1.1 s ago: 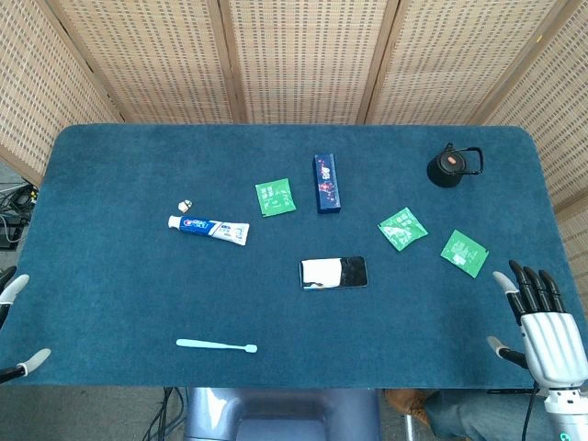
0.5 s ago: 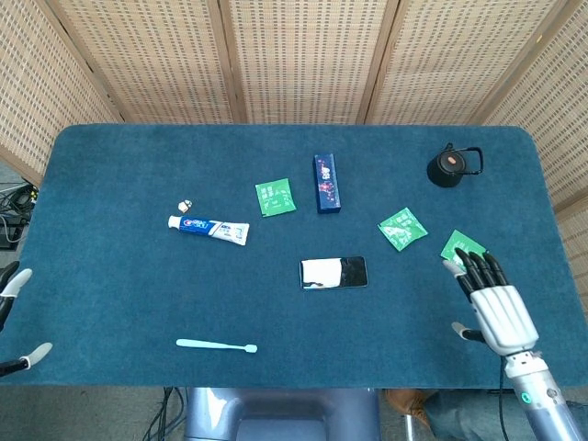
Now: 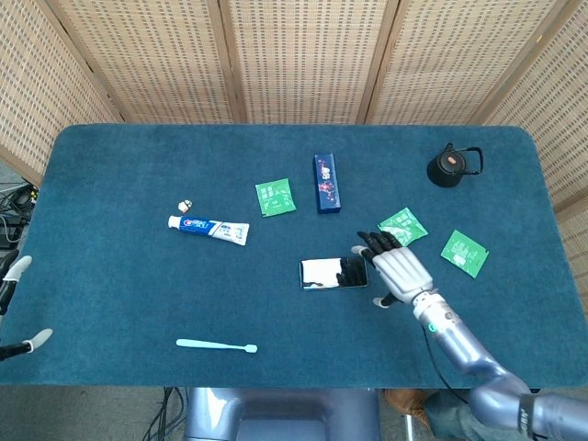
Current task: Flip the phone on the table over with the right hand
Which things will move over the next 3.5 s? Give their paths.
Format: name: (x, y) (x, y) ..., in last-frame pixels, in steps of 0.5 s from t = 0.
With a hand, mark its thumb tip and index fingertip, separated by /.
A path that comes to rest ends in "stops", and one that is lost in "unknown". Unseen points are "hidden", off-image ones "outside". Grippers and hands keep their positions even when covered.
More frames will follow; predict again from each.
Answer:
smartphone with light blue back: (334, 273) (334, 273) (334, 273) (333, 272) (319, 277) (304, 277) (328, 267) (343, 267)
right robot hand: (374, 300)/(352, 249) (333, 294)/(314, 249) (325, 291)/(308, 250) (324, 290)/(311, 253) (311, 294)/(296, 257) (293, 297)/(279, 257) (343, 280)/(343, 238) (409, 277)/(416, 225)

